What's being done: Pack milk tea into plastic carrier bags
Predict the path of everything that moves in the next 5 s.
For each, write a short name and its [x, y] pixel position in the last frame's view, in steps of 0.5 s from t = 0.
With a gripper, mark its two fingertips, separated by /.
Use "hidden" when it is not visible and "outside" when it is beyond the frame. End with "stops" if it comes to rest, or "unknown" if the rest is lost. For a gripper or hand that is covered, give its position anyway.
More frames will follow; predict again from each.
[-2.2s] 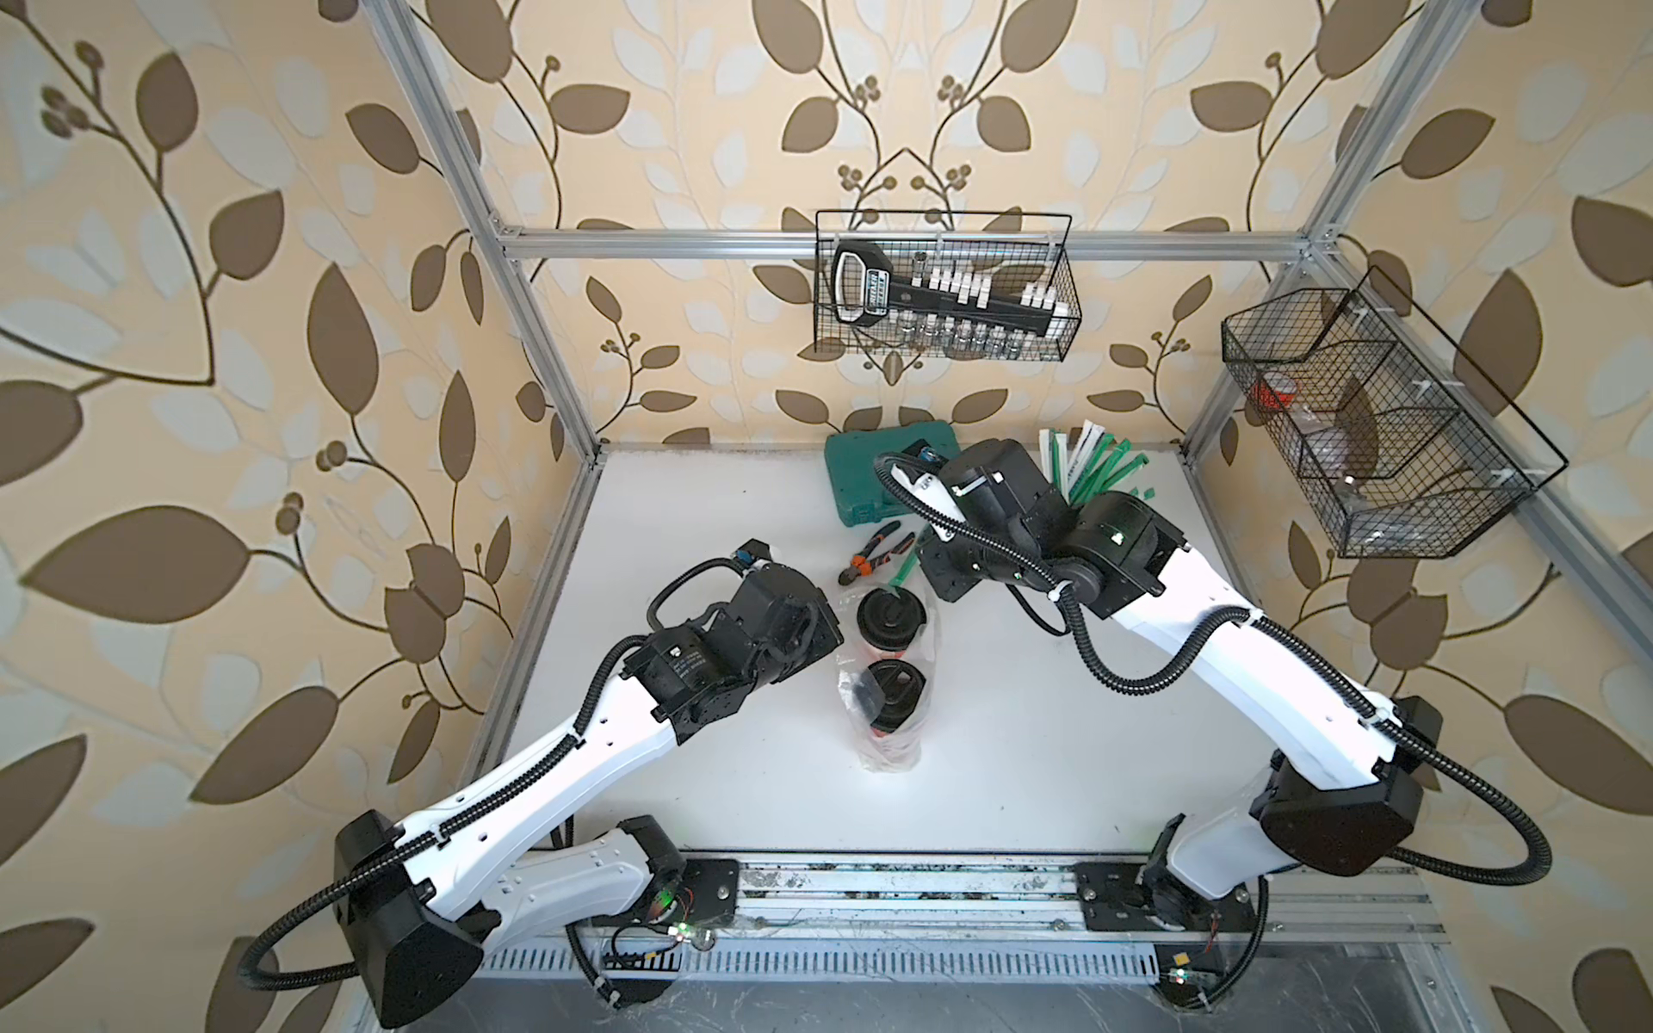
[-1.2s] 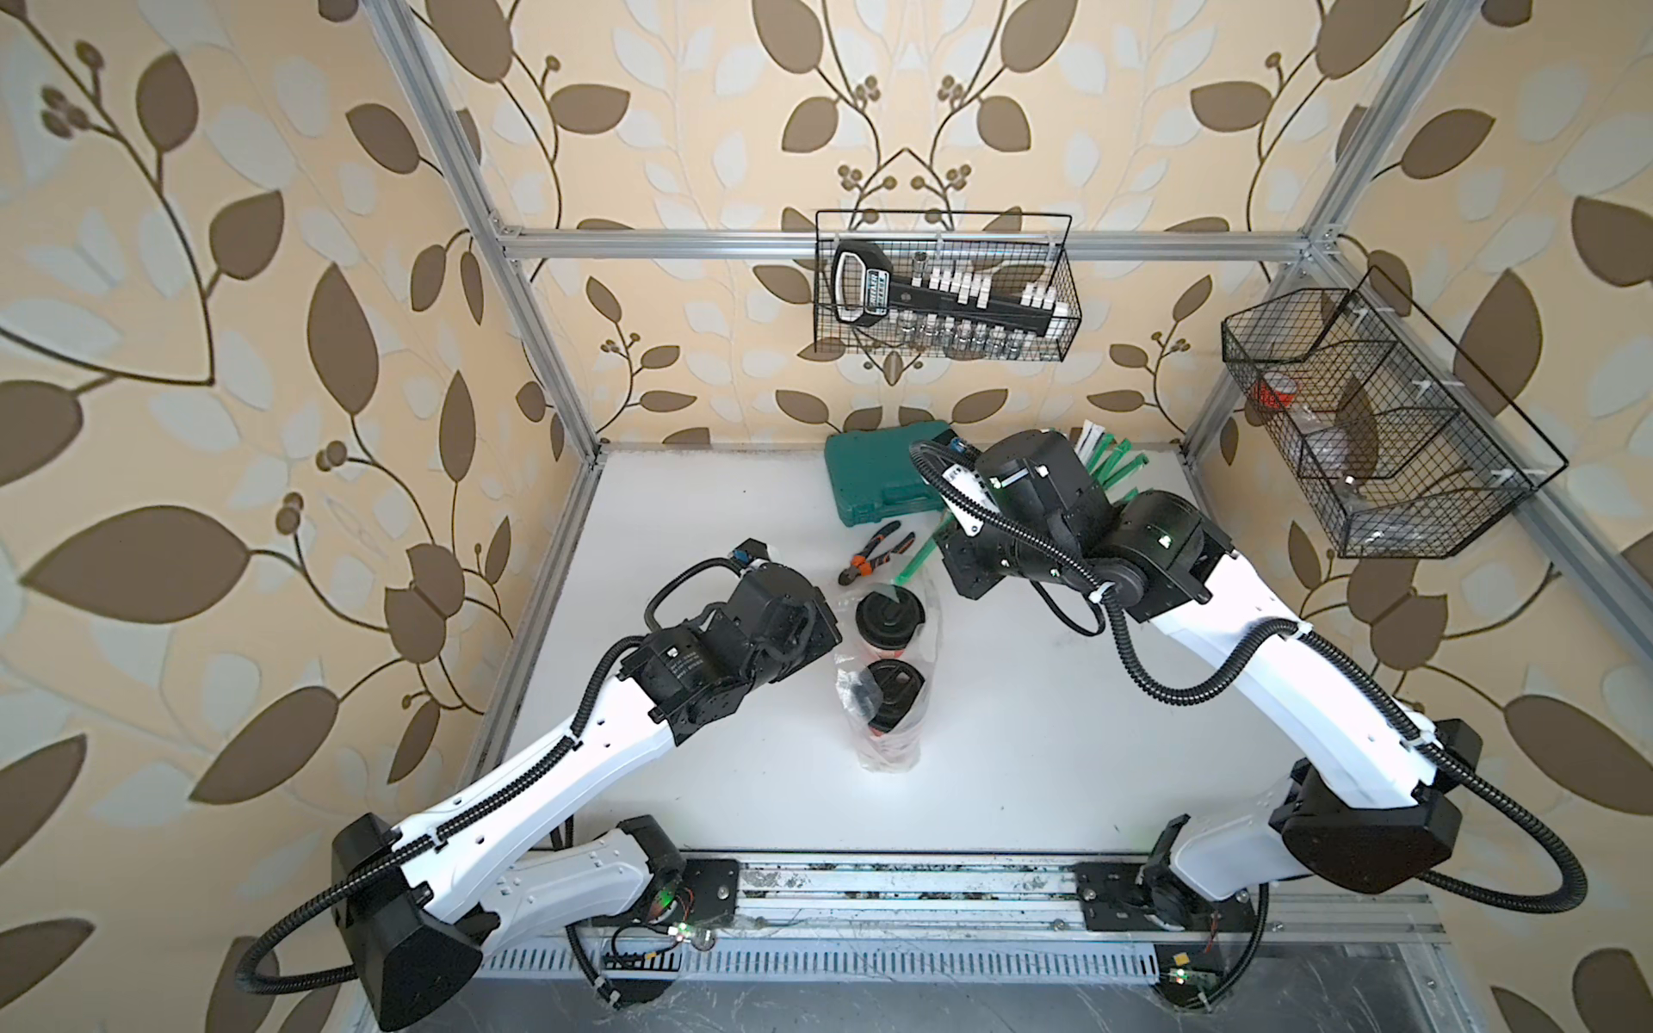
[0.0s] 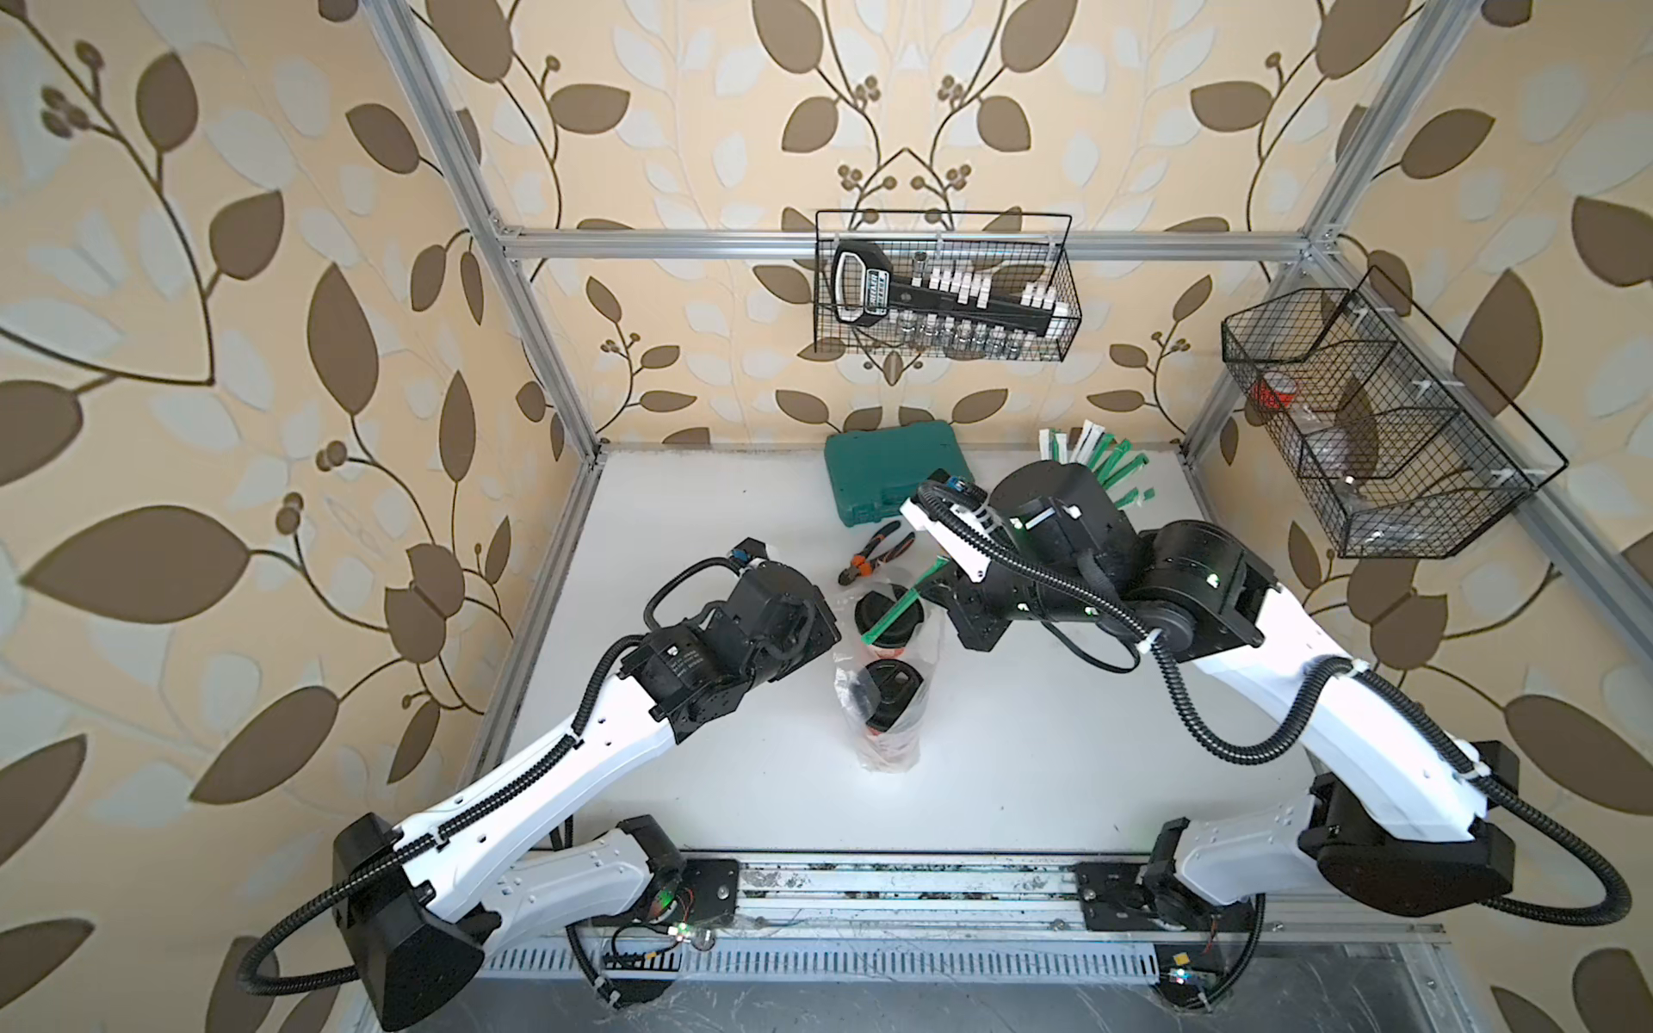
green wrapped straw: [907, 602] [872, 579] [862, 582] [858, 584] [858, 584] [855, 586] hidden hidden [855, 578] stops
robot's right gripper: [919, 590]/[921, 589] [888, 561]/[890, 559] [881, 561]/[883, 560] [891, 556]/[893, 554] [881, 553]/[883, 552] [876, 543]/[878, 541] [883, 560]/[885, 558] [861, 583]/[877, 568] [864, 558]/[892, 534] [839, 550]/[854, 541] [849, 562]/[852, 560]

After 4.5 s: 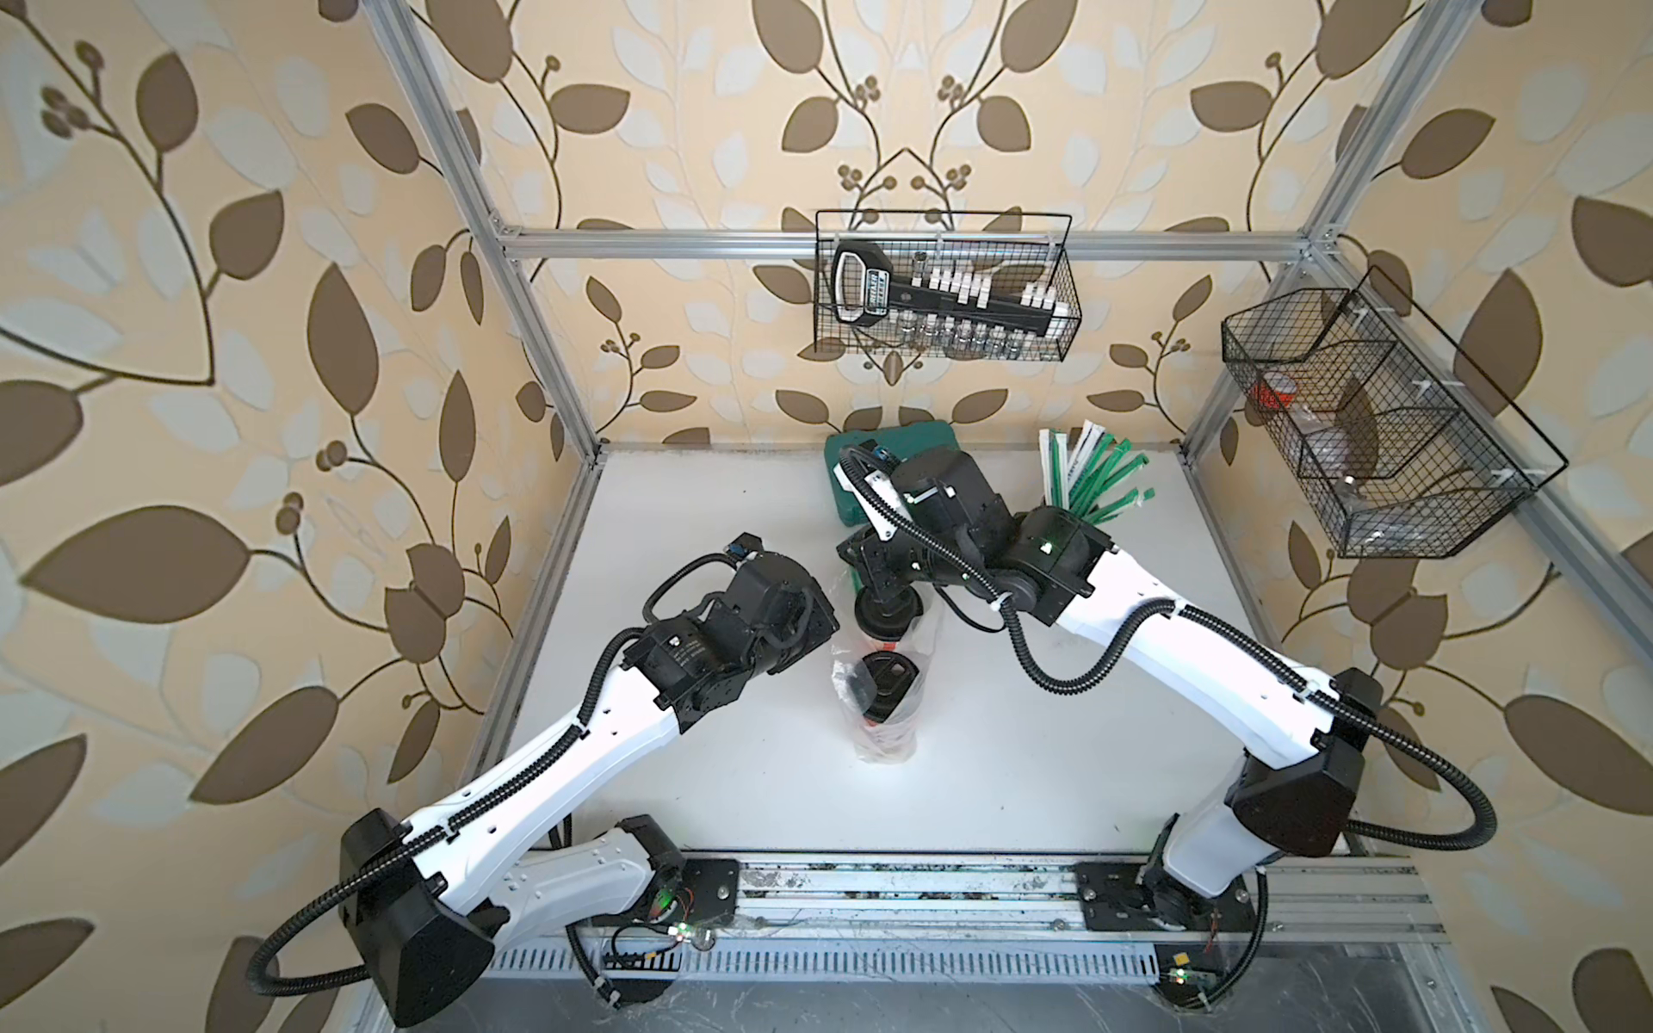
robot's left gripper: [828, 611]/[829, 609] [826, 609]/[828, 608] [826, 609]/[827, 608] [826, 608]/[827, 607] [824, 608]/[825, 607] [816, 613]/[829, 602] [803, 621]/[830, 602] [796, 640]/[837, 617] [788, 652]/[832, 630] [779, 659]/[824, 637] [773, 661]/[818, 639]
robot's right gripper: [840, 551]/[851, 544] [849, 562]/[852, 560] [842, 562]/[857, 552] [844, 571]/[848, 569] [848, 581]/[867, 569] [1055, 466]/[1087, 468] [1054, 468]/[1078, 470] [1061, 461]/[1079, 463] [1058, 457]/[1065, 458] [1068, 445]/[1070, 445] [1054, 441]/[1073, 443]

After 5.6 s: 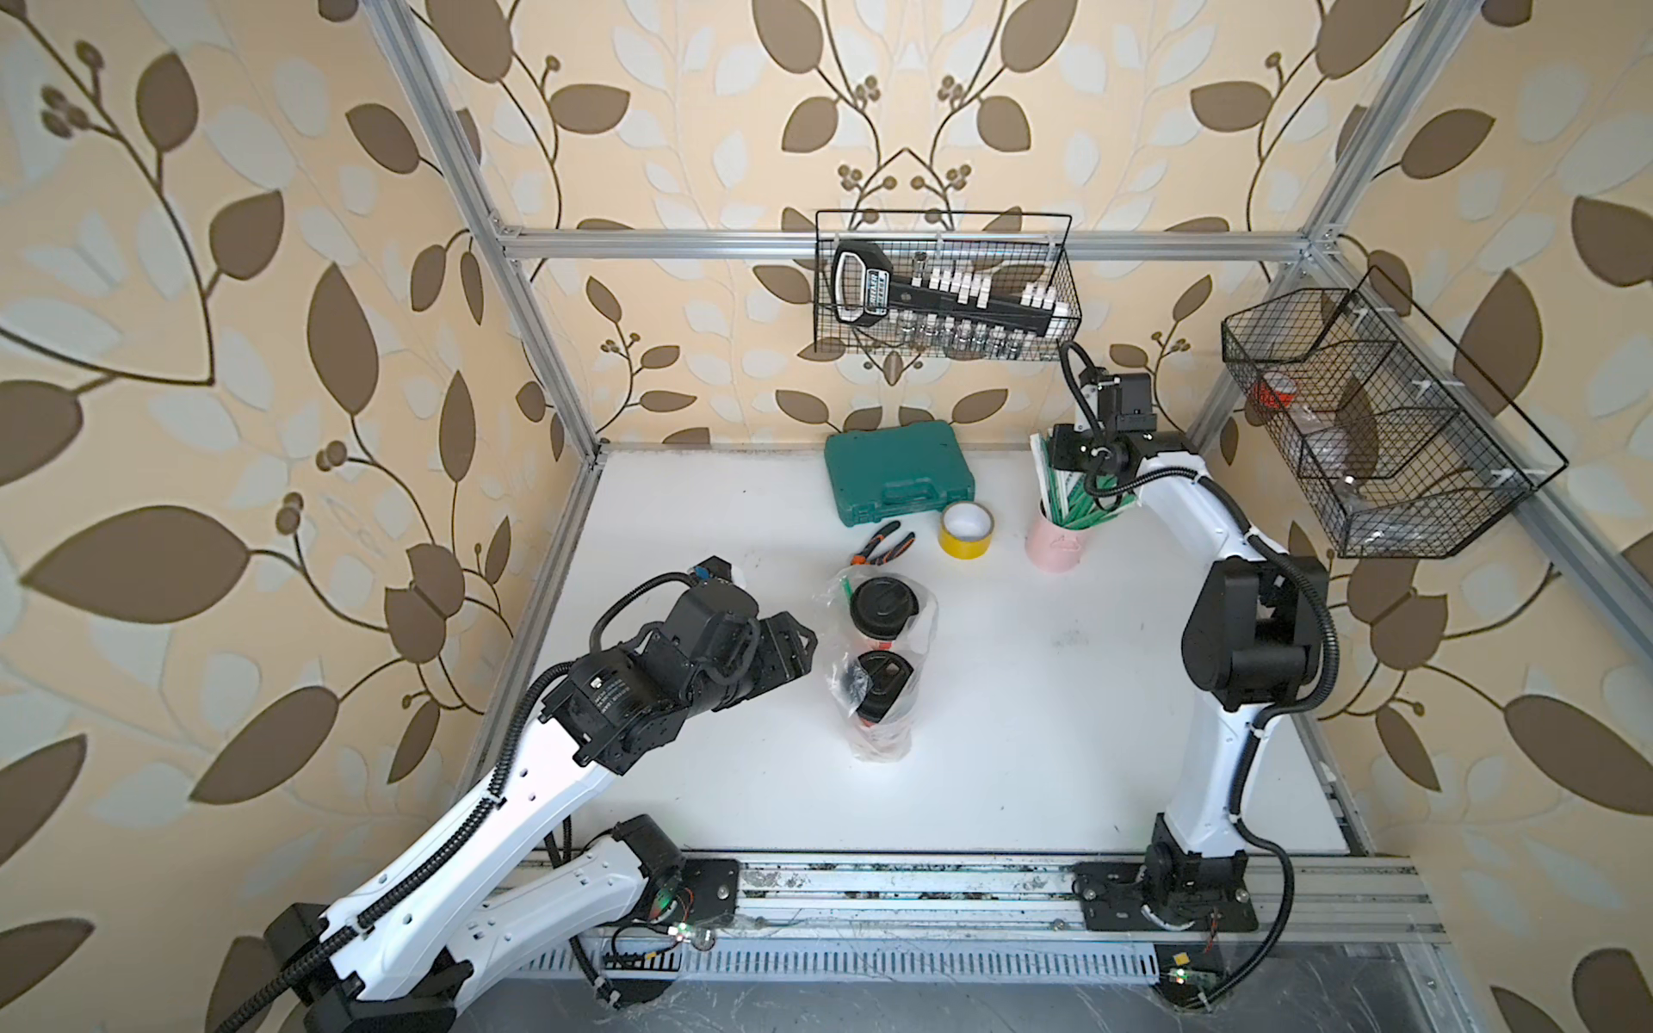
white wrapped straw: hidden hidden [1078, 471] [1087, 451] [1102, 419] [1017, 506] [897, 640] [878, 649] [872, 654] [869, 666] [863, 680]
robot's left gripper: [768, 661]/[814, 640] [768, 661]/[814, 639] [770, 658]/[816, 637] [770, 656]/[816, 635] [768, 656]/[812, 635] [805, 683]/[848, 665] [823, 680]/[854, 668] stops
robot's right gripper: [1051, 444]/[1065, 446] [1061, 444]/[1064, 444] [1086, 420]/[1088, 420] [1115, 379]/[1117, 380] [1160, 330]/[1163, 330] [1074, 455]/[1075, 453] [913, 571]/[913, 569] [891, 579]/[892, 578] [878, 591]/[879, 589] [873, 605]/[874, 603] [869, 625]/[874, 610]

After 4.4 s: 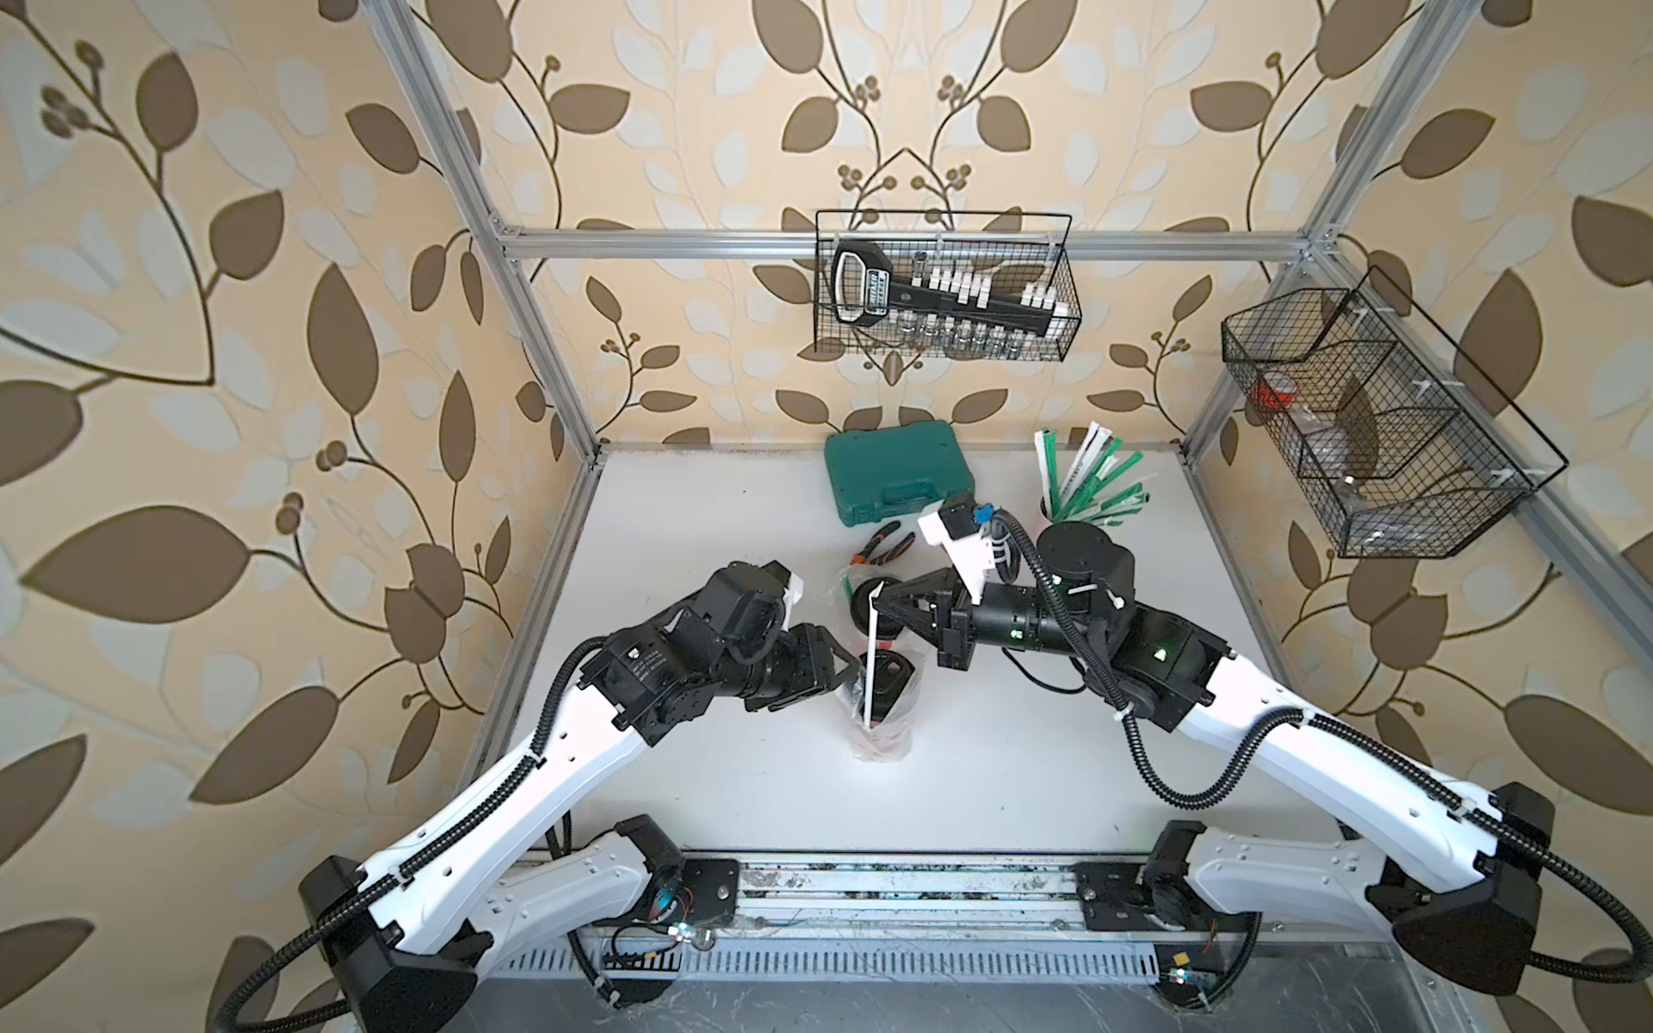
white wrapped straw: [870, 664] [864, 677] [860, 690] [860, 692] hidden [860, 697] [860, 697] hidden [860, 697] stops
robot's left gripper: [826, 679]/[857, 667] [825, 678]/[856, 666] [826, 678]/[856, 667] [826, 677]/[855, 666] [824, 676]/[854, 664] [826, 675]/[853, 664] [826, 675]/[853, 664] [826, 675]/[853, 664] [826, 675]/[853, 664] [819, 675]/[856, 661] [776, 612]/[840, 593]
robot's right gripper: [873, 602]/[874, 600] [869, 622]/[873, 610] [856, 655]/[864, 627] [843, 728]/[850, 680] [832, 694]/[836, 684] [854, 698]/[856, 694] [858, 695]/[865, 680] [848, 703]/[852, 694] [860, 708]/[861, 706] [862, 719]/[870, 703] [932, 628]/[990, 583]

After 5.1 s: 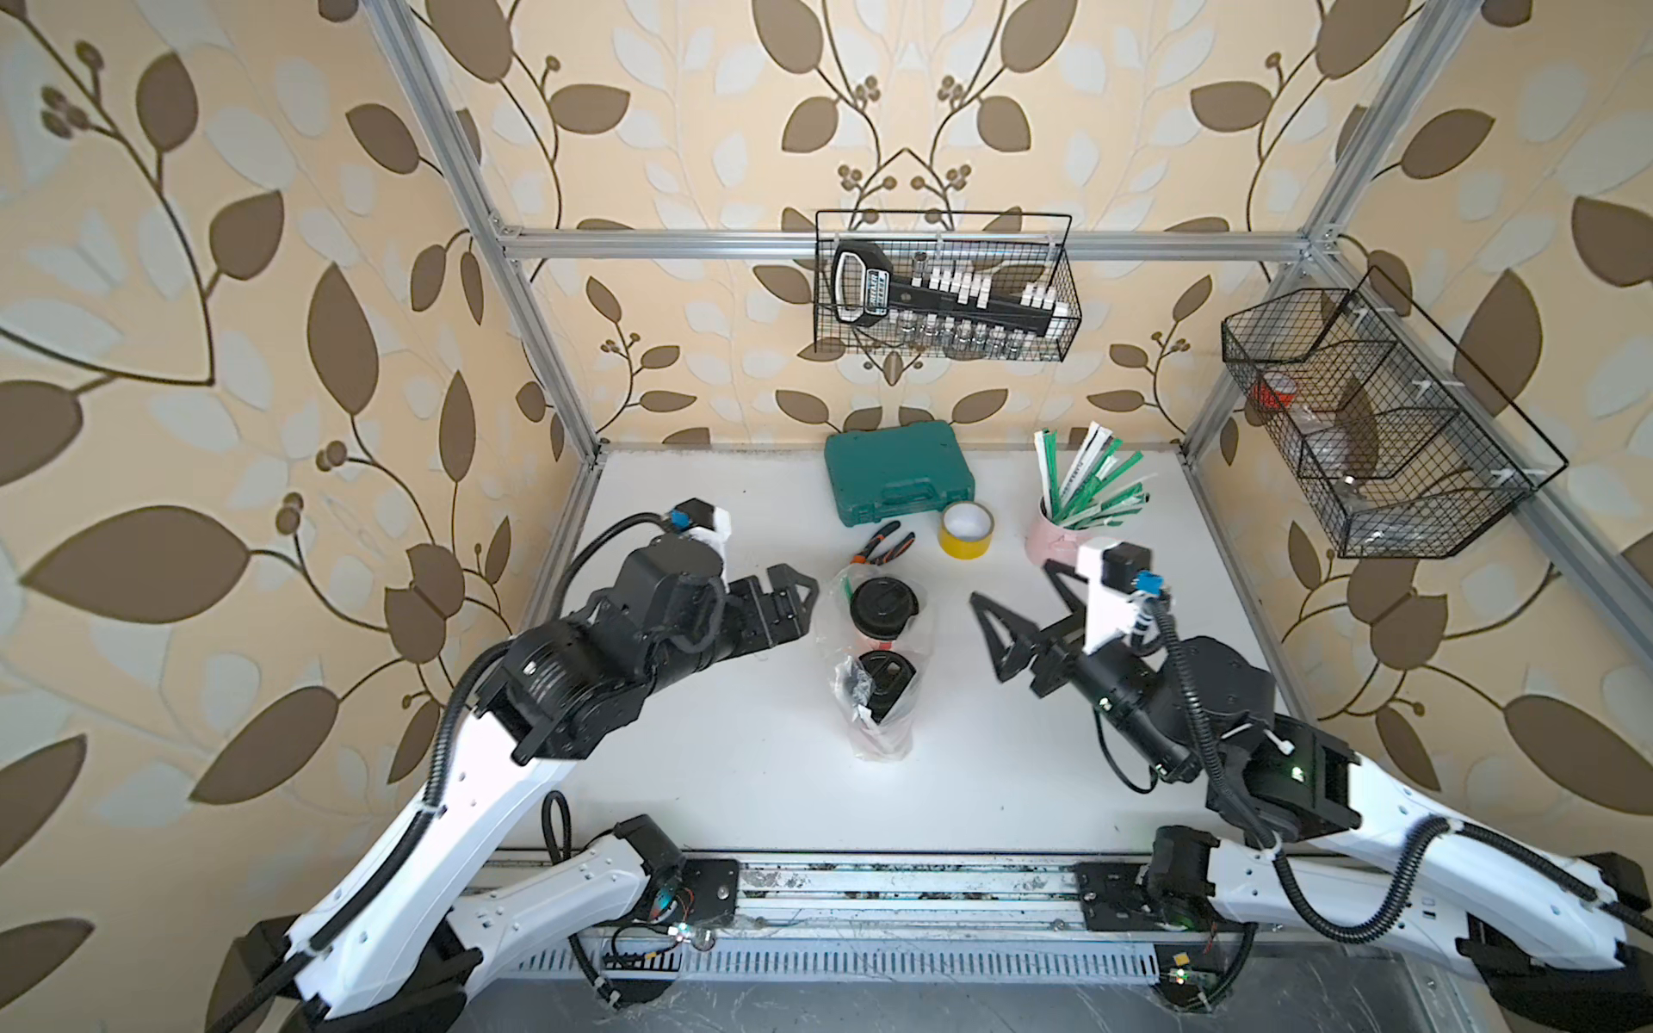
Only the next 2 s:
robot's left gripper: [747, 609]/[815, 587] [600, 672]/[677, 643] [626, 654]/[692, 640] [657, 626]/[718, 617] [664, 611]/[724, 603]
robot's right gripper: [973, 597]/[1040, 567] [1159, 596]/[1229, 631] [1109, 608]/[1174, 628] [1093, 582]/[1160, 594] [1092, 585]/[1158, 596]

